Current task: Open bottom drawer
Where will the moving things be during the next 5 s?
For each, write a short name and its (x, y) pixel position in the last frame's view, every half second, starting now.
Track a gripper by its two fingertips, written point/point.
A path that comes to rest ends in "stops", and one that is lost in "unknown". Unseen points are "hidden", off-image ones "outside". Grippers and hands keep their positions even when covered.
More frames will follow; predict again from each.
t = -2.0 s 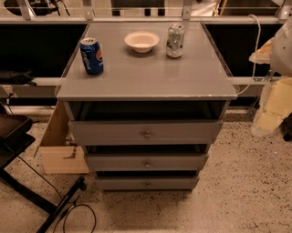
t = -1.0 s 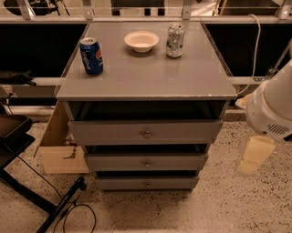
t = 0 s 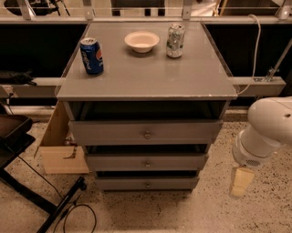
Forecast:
white robot gripper with yellow fingers: (235, 140)/(235, 196) (233, 144)/(234, 200) (223, 152)/(227, 206) (210, 161)/(216, 211) (197, 165)/(203, 208) (195, 168)/(200, 209) (190, 173)/(194, 213) (182, 179)/(187, 218) (175, 178)/(180, 215) (169, 176)/(173, 210) (168, 176)/(170, 205)

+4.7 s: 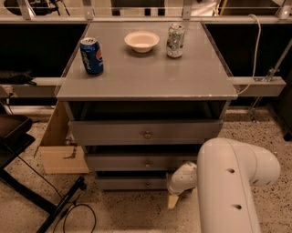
gray wooden drawer with knob: (147, 180) (147, 181) (147, 181) (147, 181) (147, 182) (147, 182) (147, 184) (147, 186) (147, 187) (147, 189) (147, 189)
white robot gripper with yellow fingers: (167, 175)/(170, 208) (168, 176)/(170, 203) (168, 178)/(170, 197) (168, 180)/(170, 193) (169, 181)/(171, 193) (169, 182)/(171, 194) (169, 184)/(172, 194) (170, 187)/(172, 196) (171, 190)/(173, 198) (172, 193)/(174, 201) (172, 195)/(174, 203)

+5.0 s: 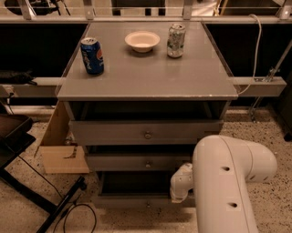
gray wooden drawer with knob: (147, 189) (147, 191) (147, 192) (147, 192) (147, 192) (147, 192) (147, 191) (147, 193) (147, 197) (147, 199) (147, 200)
white robot gripper with yellow fingers: (172, 195)/(174, 203) (173, 197)/(176, 205) (174, 198)/(176, 206) (174, 198)/(176, 210) (174, 194)/(177, 219) (174, 192)/(177, 221) (173, 191)/(177, 223) (175, 201)/(177, 218) (177, 209)/(179, 217) (178, 213)/(180, 221) (180, 216)/(182, 225)

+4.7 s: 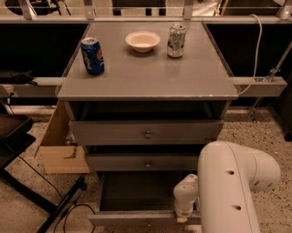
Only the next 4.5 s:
gray wooden drawer with knob: (147, 199) (147, 201) (147, 203) (148, 205) (148, 207) stops
white robot gripper with yellow fingers: (179, 213)/(181, 222) (180, 218)/(182, 226) (182, 222)/(184, 229) (184, 227)/(186, 231) (185, 231)/(188, 231) (186, 231)/(188, 231) (186, 231)/(189, 231) (187, 231)/(190, 231) (184, 228)/(190, 231) (184, 221)/(190, 231)

